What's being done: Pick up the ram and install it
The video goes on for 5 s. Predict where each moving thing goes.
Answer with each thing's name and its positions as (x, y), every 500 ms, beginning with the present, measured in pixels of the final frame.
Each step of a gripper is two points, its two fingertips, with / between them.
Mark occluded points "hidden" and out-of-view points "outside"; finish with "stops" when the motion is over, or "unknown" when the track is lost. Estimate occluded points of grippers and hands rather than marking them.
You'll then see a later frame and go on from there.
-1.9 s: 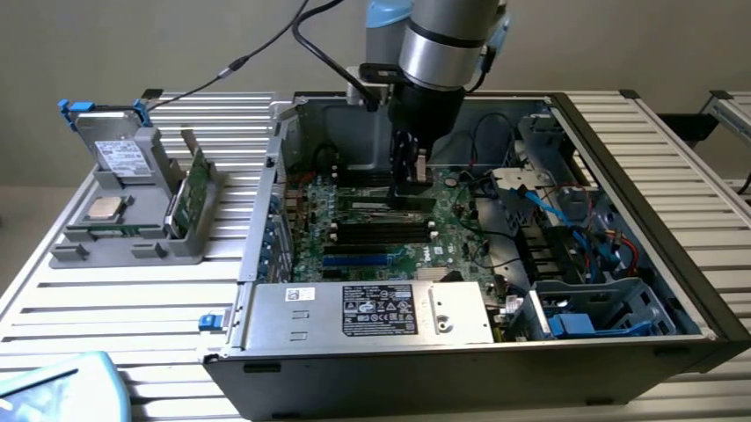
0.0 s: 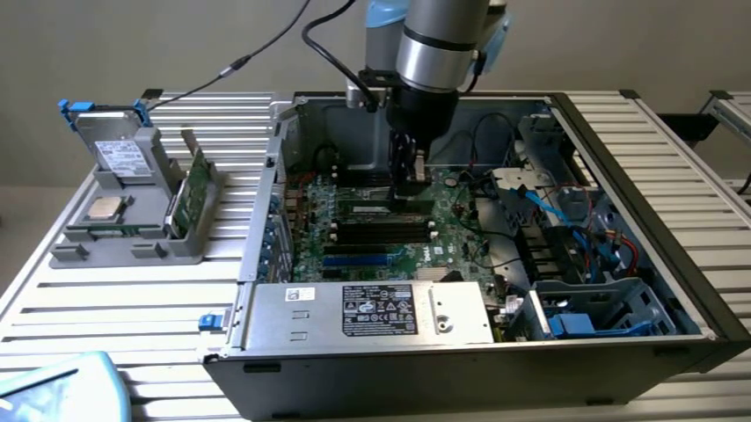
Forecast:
green RAM stick: (385, 207) (385, 211) (385, 215) (384, 219) (384, 220) stops
gripper: (395, 204)/(395, 206) (396, 208)/(396, 210) (393, 212)/(394, 214) (392, 216)/(392, 218) (392, 217)/(393, 219) stops

